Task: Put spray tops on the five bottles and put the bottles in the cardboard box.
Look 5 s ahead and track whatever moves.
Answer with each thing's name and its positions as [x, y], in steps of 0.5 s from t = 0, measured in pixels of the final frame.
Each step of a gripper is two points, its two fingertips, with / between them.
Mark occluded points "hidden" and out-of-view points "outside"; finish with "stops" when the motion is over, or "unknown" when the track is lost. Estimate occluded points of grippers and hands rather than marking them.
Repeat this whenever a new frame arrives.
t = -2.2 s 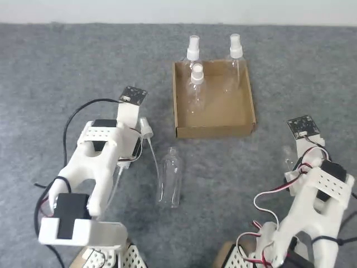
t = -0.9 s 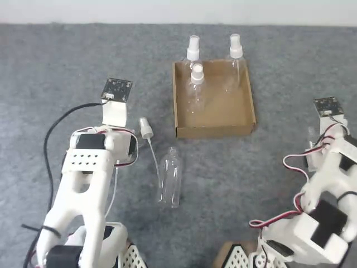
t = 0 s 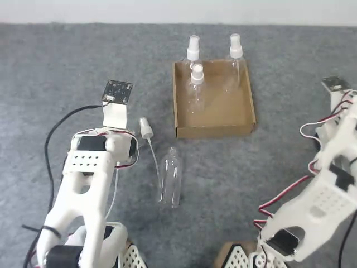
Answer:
white spray top with tube: [117, 160] [117, 161] [109, 144] [94, 114] [80, 84] [105, 89] [128, 99] [143, 110] [157, 120] [162, 125] [160, 127]
left gripper: [112, 143]/[123, 144] [112, 145]/[124, 145] [100, 126]/[114, 125] [81, 94]/[96, 92] [61, 62]/[79, 58] [88, 66]/[105, 63] [114, 74]/[130, 72] [132, 88]/[147, 88] [149, 102]/[164, 105] [155, 107]/[169, 113] [134, 93]/[159, 99]
right gripper: [314, 141]/[335, 137] [318, 134]/[338, 130] [282, 137]/[302, 128] [218, 148]/[238, 132] [153, 160]/[173, 136] [151, 164]/[168, 140] [152, 165]/[167, 142] [152, 162]/[166, 139] [153, 156]/[167, 132] [155, 155]/[170, 133] [152, 147]/[172, 130]

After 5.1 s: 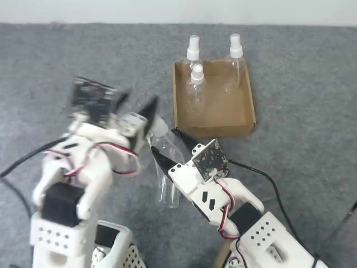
clear plastic bottle: [171, 155] [172, 155] [172, 156] [182, 134] [175, 116] [175, 121] [220, 101] [241, 86] [235, 90] [233, 91] [233, 91]
white spray top with tube: [160, 127] [160, 127] [160, 128] [170, 104] [162, 85] [164, 92] [219, 73] [244, 59] [238, 64] [235, 65] [235, 65]
left gripper: [130, 90]/[157, 96] [136, 97]/[144, 99] [124, 99]/[133, 101] [128, 117]/[147, 122] [141, 129]/[170, 143] [144, 130]/[176, 147] [144, 130]/[173, 144] stops
right gripper: [151, 146]/[172, 130] [152, 146]/[173, 130] [153, 147]/[173, 131] [162, 124]/[184, 110] [155, 107]/[180, 93] [154, 111]/[180, 96] [202, 87]/[230, 80] [227, 70]/[253, 69] [224, 75]/[248, 73] [223, 78]/[246, 75] [223, 78]/[246, 75]

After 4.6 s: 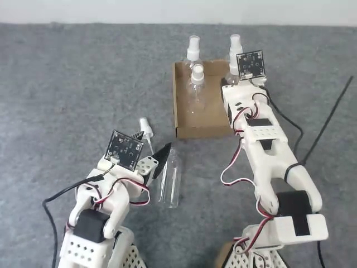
clear plastic bottle: [233, 91] [233, 91] [233, 91] [233, 91] [237, 97] [238, 99] [239, 99] hidden [239, 99] stops
white spray top with tube: [235, 65] [235, 65] [235, 65] [235, 65] [241, 74] [243, 77] [244, 78] hidden [244, 78] stops
left gripper: [144, 131]/[171, 142] [144, 131]/[171, 142] [144, 131]/[171, 142] [144, 131]/[171, 142] [144, 131]/[171, 142] [144, 131]/[171, 143] [144, 132]/[171, 143] [134, 126]/[162, 135] [89, 129]/[100, 128] [67, 130]/[74, 130] [66, 130]/[73, 129]
right gripper: [223, 78]/[246, 75] [223, 78]/[246, 75] [223, 78]/[246, 75] [223, 78]/[246, 75] [227, 77]/[258, 75] [229, 74]/[263, 72] [231, 70]/[267, 68] [214, 94]/[250, 86] [167, 159]/[197, 145] [156, 181]/[182, 170] [157, 182]/[178, 175]

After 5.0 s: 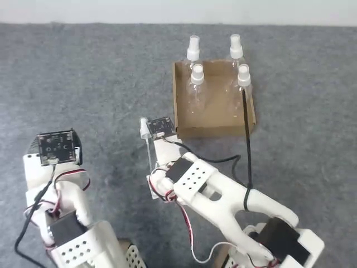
clear plastic bottle: hidden [195, 155] [276, 146] [294, 148] [310, 149] [316, 149] [315, 144] hidden hidden hidden [185, 151]
white spray top with tube: [147, 137] [147, 138] [147, 138] [142, 139] [137, 143] [130, 154] [126, 160] [126, 163] [126, 163] hidden [87, 111]
left gripper: [66, 130]/[73, 129] [89, 137]/[112, 136] [122, 122]/[147, 121] [130, 123]/[147, 123] [135, 126]/[146, 128] [130, 134]/[141, 136] [126, 141]/[137, 143] [126, 143]/[137, 146] [122, 141]/[134, 143] [104, 122]/[117, 123] [72, 85]/[89, 82]
right gripper: [157, 182]/[178, 175] [189, 171]/[210, 159] [269, 159]/[291, 152] [285, 158]/[307, 153] [299, 157]/[321, 153] [305, 157]/[326, 153] [306, 147]/[327, 143] [303, 138]/[325, 133] [294, 136]/[317, 131] [249, 127]/[272, 119] [173, 159]/[194, 138]

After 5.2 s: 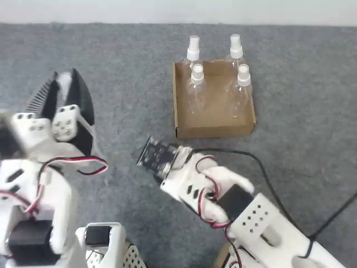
clear plastic bottle: [161, 164] [161, 164] [161, 166] [162, 157] [162, 154] [162, 154] [162, 154] [163, 154] [165, 153] [170, 143] [184, 137]
white spray top with tube: [76, 98] [97, 85] [114, 100] [144, 120] [151, 126] [152, 127] [151, 127] [151, 128] [154, 127] [163, 111] [175, 109]
left gripper: [56, 71]/[74, 68] [78, 60]/[94, 55] [99, 74]/[114, 71] [135, 98]/[149, 100] [141, 103]/[160, 107] [134, 100]/[145, 103] [127, 96]/[134, 97] [130, 92]/[137, 93] [137, 107]/[143, 110] [137, 113]/[145, 116] [113, 107]/[132, 108]
right gripper: [149, 171]/[168, 145] [140, 167]/[154, 145] [141, 168]/[155, 146] [144, 158]/[160, 136] [144, 152]/[161, 131] [144, 150]/[161, 131] [144, 149]/[161, 131] [144, 150]/[161, 131] [146, 150]/[164, 131] [153, 141]/[173, 126] [165, 131]/[187, 116]

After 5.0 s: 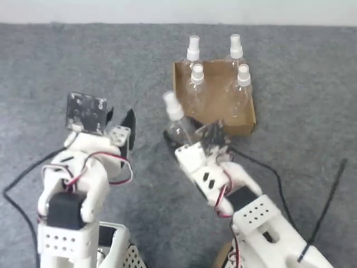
clear plastic bottle: [184, 137] [186, 105] [167, 120] [189, 120] [191, 117] [194, 114] [196, 112] [197, 112] [199, 113] stops
white spray top with tube: [175, 109] [177, 72] [155, 89] [182, 94] [186, 92] [191, 91] [195, 89] [195, 89] hidden hidden hidden
left gripper: [113, 107]/[132, 108] [142, 131]/[176, 145] [147, 131]/[179, 152] [143, 130]/[177, 145] [139, 128]/[163, 139] [134, 127]/[148, 133] [129, 126]/[133, 127] stops
right gripper: [165, 131]/[187, 116] [166, 99]/[194, 88] [148, 118]/[175, 102] [165, 109]/[194, 95] [171, 107]/[198, 95] [177, 105]/[203, 94] [183, 102]/[208, 93] [184, 101]/[212, 92] [187, 101]/[220, 91] [189, 100]/[224, 90] [192, 97]/[229, 87]

